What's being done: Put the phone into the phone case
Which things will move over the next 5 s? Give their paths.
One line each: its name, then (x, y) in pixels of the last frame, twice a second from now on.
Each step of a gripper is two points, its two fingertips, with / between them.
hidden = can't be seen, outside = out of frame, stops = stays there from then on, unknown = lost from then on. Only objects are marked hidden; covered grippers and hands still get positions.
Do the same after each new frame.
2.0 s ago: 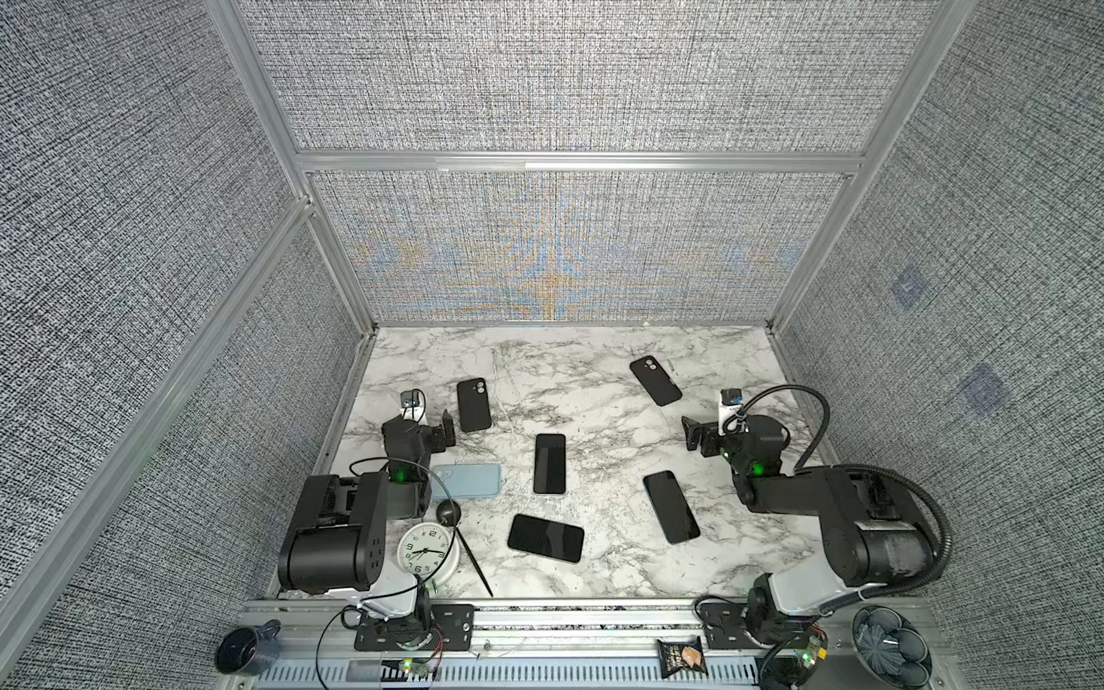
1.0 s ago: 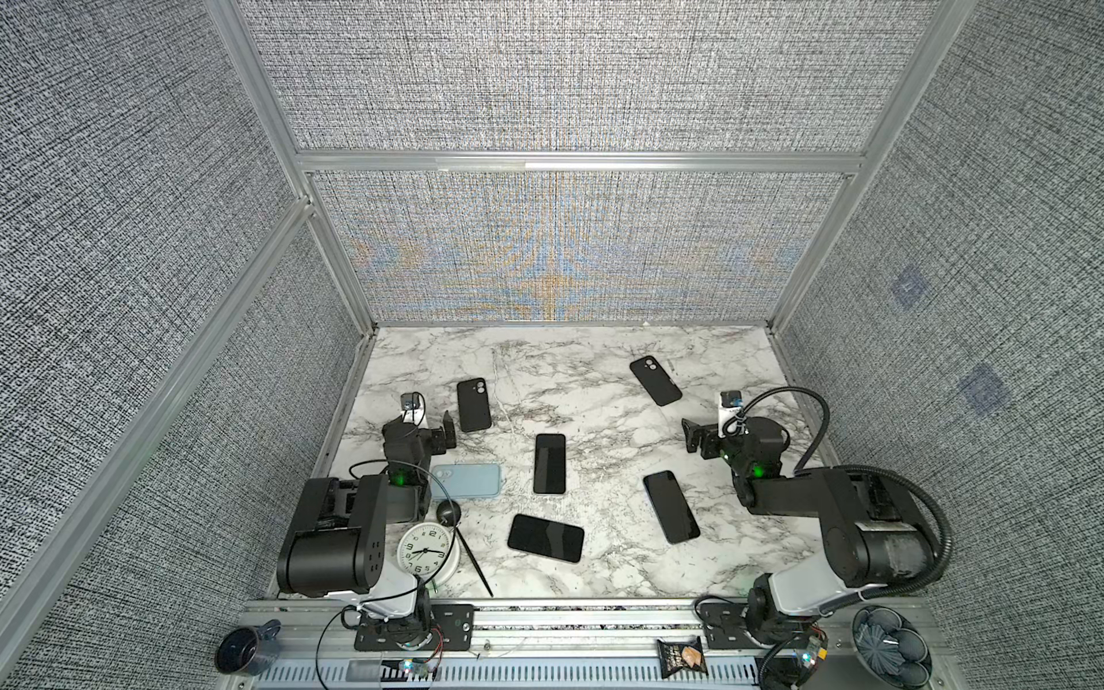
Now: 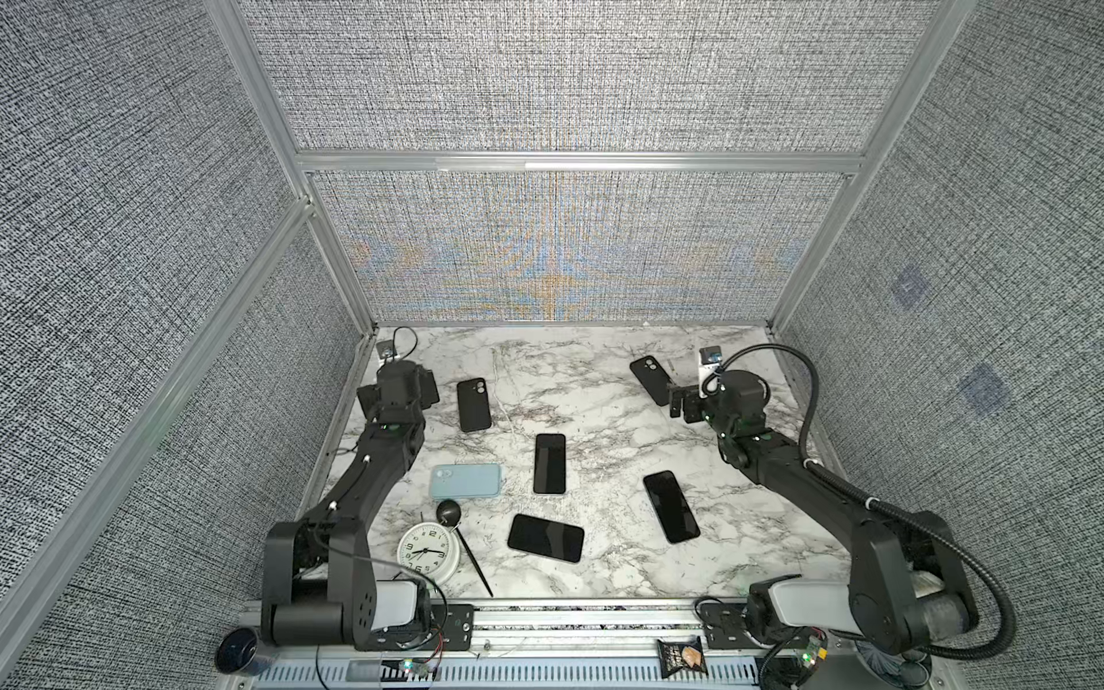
black phone case: (656, 379) (656, 379) (656, 379) (656, 379) (656, 379) (656, 379) (656, 378) (642, 389) (621, 422) (611, 445) (603, 448)
robot's left gripper: (373, 388)/(417, 376) (437, 396)/(480, 394) (474, 417)/(514, 415) (511, 405)/(549, 405) (530, 397)/(568, 399) (533, 396)/(570, 398) (537, 400)/(573, 401) (538, 403)/(571, 403) (535, 424)/(568, 422) (536, 429)/(568, 426) (537, 433)/(570, 430)
robot's right gripper: (669, 386)/(711, 379) (628, 416)/(665, 407) (614, 427)/(651, 422) (649, 391)/(685, 392) (672, 374)/(690, 375) (672, 382)/(681, 382) (675, 386)/(678, 386) (662, 394)/(663, 394) (638, 433)/(639, 433) (629, 457)/(629, 457) (621, 461)/(628, 459)

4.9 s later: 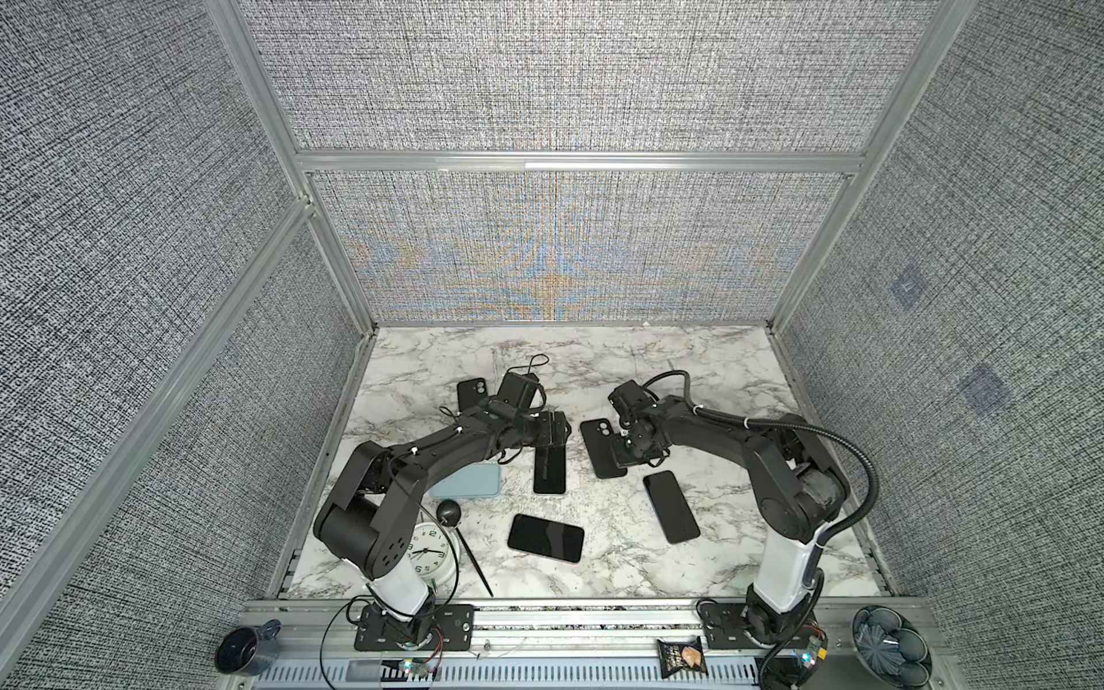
black smartphone with blue edge: (671, 505) (671, 505) (671, 505) (671, 505) (671, 505) (671, 505) (671, 505) (650, 499) (638, 493) (633, 488) (630, 490)
robot's left gripper: (537, 433)/(569, 430) (542, 434)/(575, 431) (553, 440)/(588, 438) (558, 438)/(594, 437) (560, 438)/(595, 436) (563, 438)/(598, 436) (567, 443)/(601, 440) (573, 447)/(604, 444) (590, 457)/(614, 454) (602, 461)/(616, 460) (609, 461)/(615, 460)
robot's right gripper: (622, 460)/(626, 460) (626, 463)/(643, 460) (658, 507)/(694, 501) (657, 513)/(695, 509) (655, 513)/(691, 510) (656, 513)/(688, 510) (655, 512)/(686, 509) (637, 506)/(666, 502) (624, 501)/(651, 495) (618, 496)/(644, 489) (616, 498)/(643, 491)

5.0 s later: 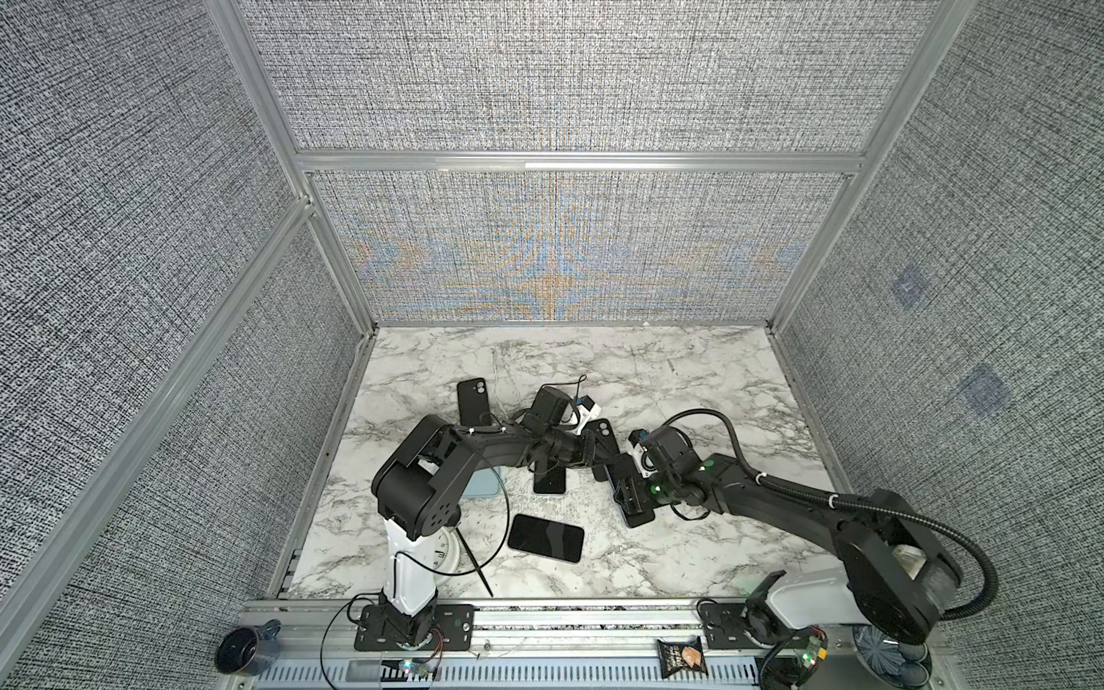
black smartphone with blue edge: (630, 490) (630, 487) (630, 486) (630, 484) (631, 480) (635, 445) (638, 423) stops
robot's left gripper: (609, 461)/(615, 460) (610, 461)/(615, 461) (612, 461)/(614, 461) (615, 458)/(616, 458) (615, 454)/(617, 454) (614, 424)/(615, 423) (612, 404)/(613, 403) stops
robot's right gripper: (616, 498)/(643, 491) (616, 495)/(642, 489) (615, 496)/(642, 489) (619, 493)/(648, 485) (624, 481)/(656, 472) (641, 464)/(674, 460) (659, 452)/(676, 469) (660, 433)/(667, 449) (657, 424)/(659, 434) stops

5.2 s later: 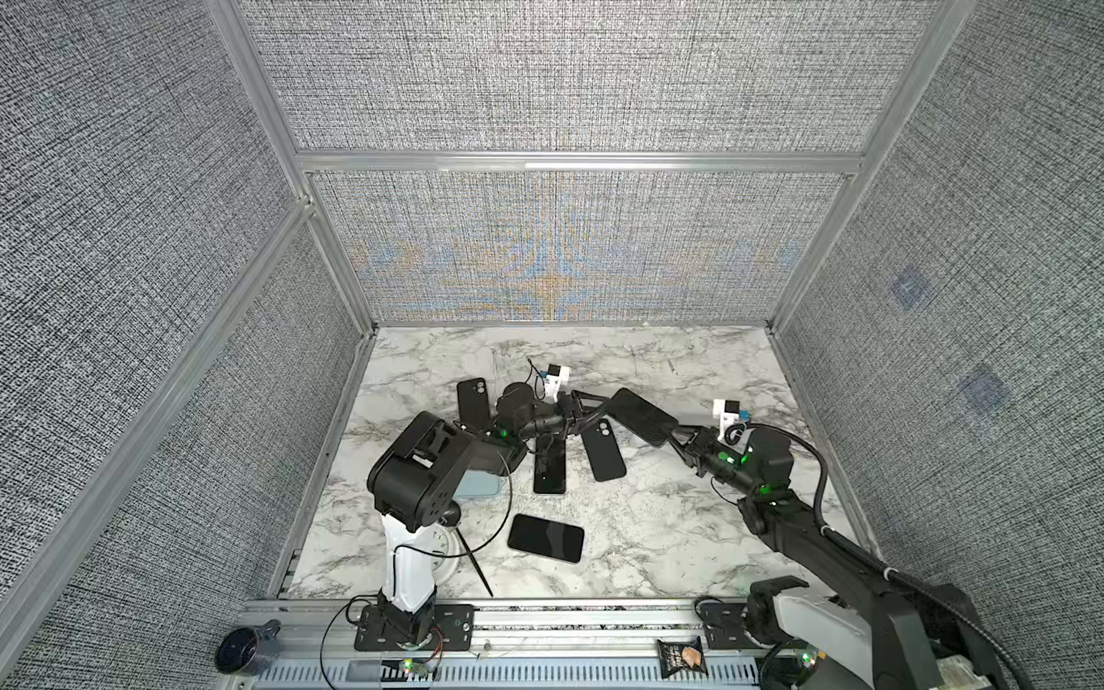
black smartphone with blue edge: (642, 416) (653, 435) (655, 450) (654, 457) (654, 459) (654, 457) (658, 451) (654, 456) (648, 458) stops
robot's left gripper: (604, 410)/(608, 401) (584, 407)/(602, 405) (580, 414)/(599, 422) (584, 413)/(597, 421) (586, 421)/(592, 425) (587, 424)/(590, 427) (587, 430)/(588, 430) (585, 446)/(586, 446) (582, 455)/(584, 455) (582, 451)/(591, 452) (581, 443)/(599, 442)
robot's right gripper: (663, 426)/(663, 427) (675, 442)/(676, 444) (673, 455)/(675, 457) (671, 460)/(673, 462) (670, 462)/(672, 464) (671, 460)/(673, 461) (680, 451)/(682, 453) (673, 457)/(674, 458) (667, 458)/(669, 460) stops

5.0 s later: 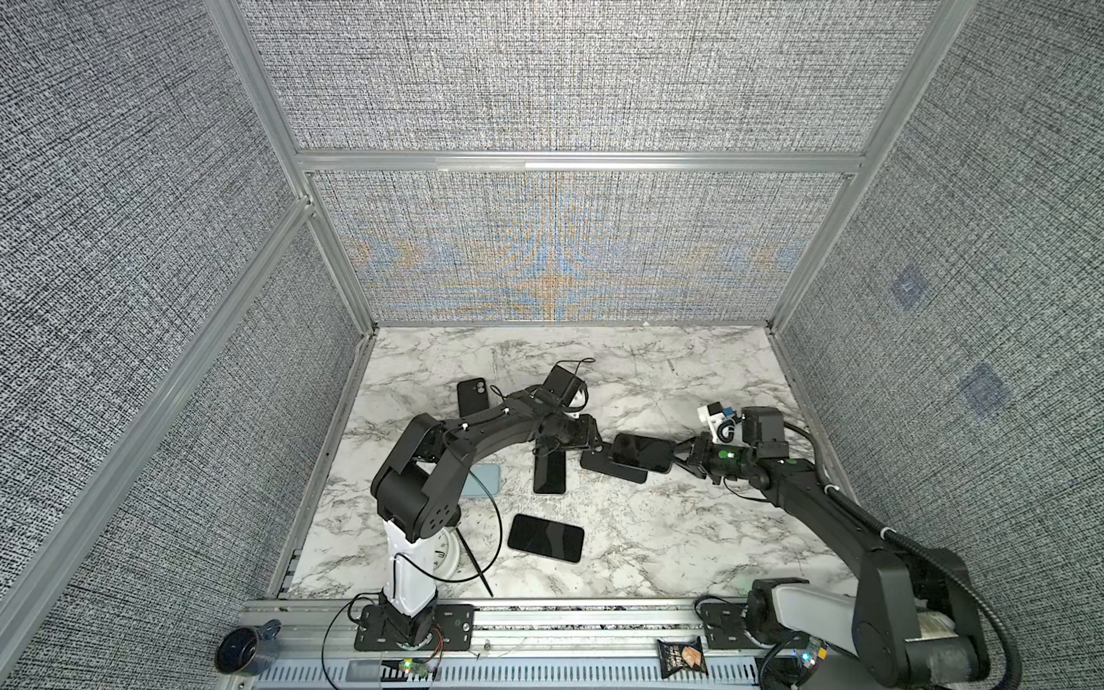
black smartphone with blue edge: (643, 454) (631, 455) (625, 454) (620, 455) stops
robot's right gripper: (663, 451)/(664, 453) (651, 452)/(652, 454) (645, 453)/(647, 454) (640, 452)/(641, 453) (640, 460)/(644, 464) (637, 463)/(644, 468) (633, 464)/(641, 469) (632, 460)/(649, 466) (635, 471)/(652, 475) stops

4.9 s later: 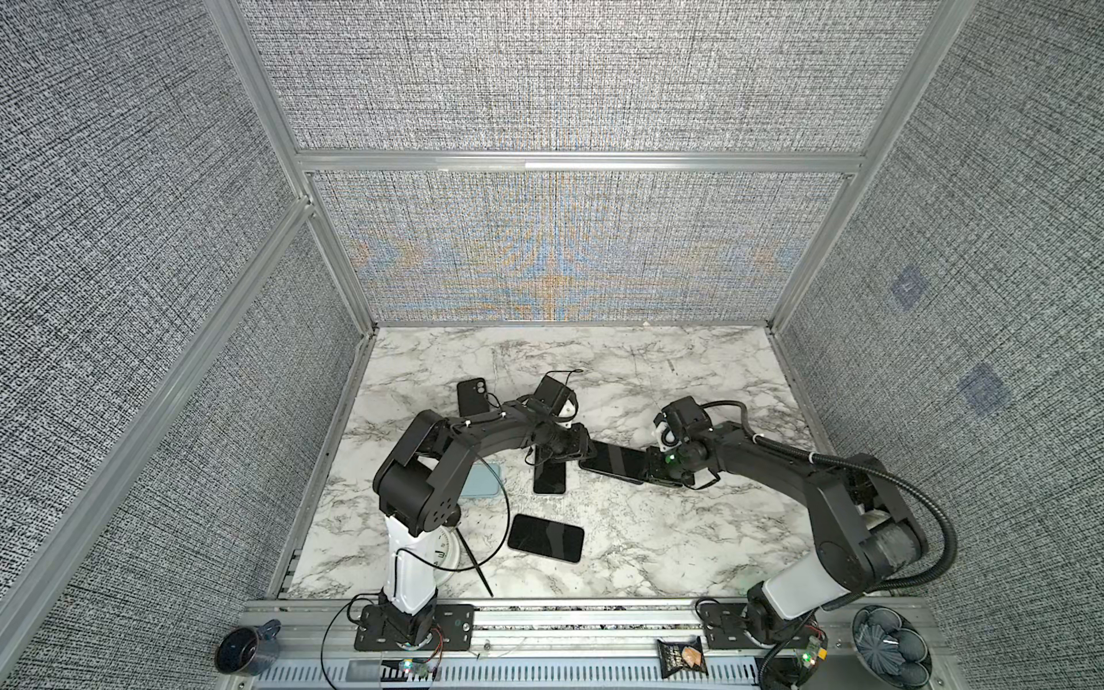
robot's right gripper: (639, 478)/(648, 480) (639, 478)/(647, 479) (639, 477)/(646, 478) (639, 477)/(644, 479) (638, 478)/(643, 479) (638, 480)/(642, 481) (639, 481)/(641, 482) (639, 480)/(640, 480) (640, 456)/(649, 457) (624, 433)/(645, 433) (624, 451)/(643, 451)

